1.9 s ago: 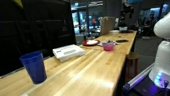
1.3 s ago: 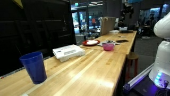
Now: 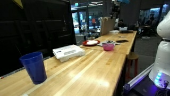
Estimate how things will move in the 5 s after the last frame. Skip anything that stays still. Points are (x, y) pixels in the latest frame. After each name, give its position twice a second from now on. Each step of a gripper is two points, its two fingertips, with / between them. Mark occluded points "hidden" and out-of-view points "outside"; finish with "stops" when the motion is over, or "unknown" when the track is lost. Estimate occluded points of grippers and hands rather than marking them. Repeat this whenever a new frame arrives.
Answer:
gripper: (117, 19)/(112, 19) (114, 18)/(110, 17) (112, 22)/(107, 21) (104, 31)/(100, 31) (103, 36)/(99, 36) (106, 41)/(100, 42) (109, 40)/(102, 40) (113, 42)/(105, 43) (115, 43)/(106, 44) (116, 43)/(107, 44) (117, 45)/(108, 46)

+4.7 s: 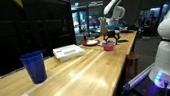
translucent pink bowl: (108, 47) (108, 47) (108, 47) (108, 47) (106, 48) (104, 46) (99, 41) (94, 35) (86, 33) (78, 31) (73, 30)
gripper: (116, 44)/(107, 45) (117, 46)/(108, 47) (116, 47)/(108, 47) (115, 48)/(109, 48) (113, 48)/(112, 48) (110, 46)/(110, 46) (105, 40)/(104, 40) (98, 34)/(98, 34) (93, 32)/(92, 32) (82, 31)/(82, 31) (76, 30)/(76, 30)

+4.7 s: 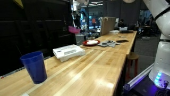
translucent pink bowl: (74, 30) (73, 30) (66, 30) (55, 31) (46, 30) (37, 29) (20, 27) (14, 31) (12, 32) (21, 14) (24, 11)
gripper: (77, 30)/(77, 30) (76, 30)/(76, 30) (71, 31)/(70, 31) (60, 33)/(60, 33) (53, 33)/(52, 33) (46, 33)/(46, 33) (33, 33)/(33, 33) (25, 43)/(24, 42) (31, 41)/(30, 40) (41, 25)/(40, 24) (44, 21)/(44, 20)

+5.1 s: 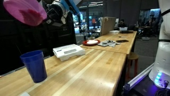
translucent pink bowl: (25, 11) (19, 10) (20, 8) (38, 18) (53, 27) (66, 35) (78, 42) (84, 47) (87, 50) (86, 51) (86, 53)
gripper: (43, 22)/(42, 21) (36, 21)/(35, 20) (39, 16)/(38, 15) (57, 25)/(56, 25) (70, 31)/(69, 31) (81, 37)/(80, 37) (90, 40)/(89, 40) (95, 44)/(94, 44) (96, 46)/(96, 46) (96, 49)/(95, 49) (94, 50)/(93, 50)

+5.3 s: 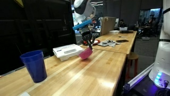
translucent pink bowl: (86, 54) (87, 54) (88, 54) (90, 54) (92, 56) stops
gripper: (92, 50)/(92, 50) (92, 50)/(92, 51) (93, 51)/(92, 51) (94, 52)/(93, 52) (100, 54)/(97, 57) (103, 53)/(97, 58) (103, 53)/(96, 58) (102, 49)/(95, 54) (100, 41)/(92, 44) (94, 39)/(87, 42) (96, 44)/(88, 46)

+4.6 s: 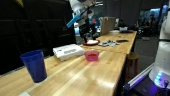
gripper: (95, 41)/(87, 43) (95, 43)/(88, 44) (89, 36)/(81, 37) (79, 35)/(70, 36) (75, 35)/(65, 36) (72, 35)/(61, 37) (64, 30)/(52, 31) (52, 31)/(37, 32) (43, 36)/(23, 36) (40, 43)/(18, 43) (39, 49)/(16, 50)

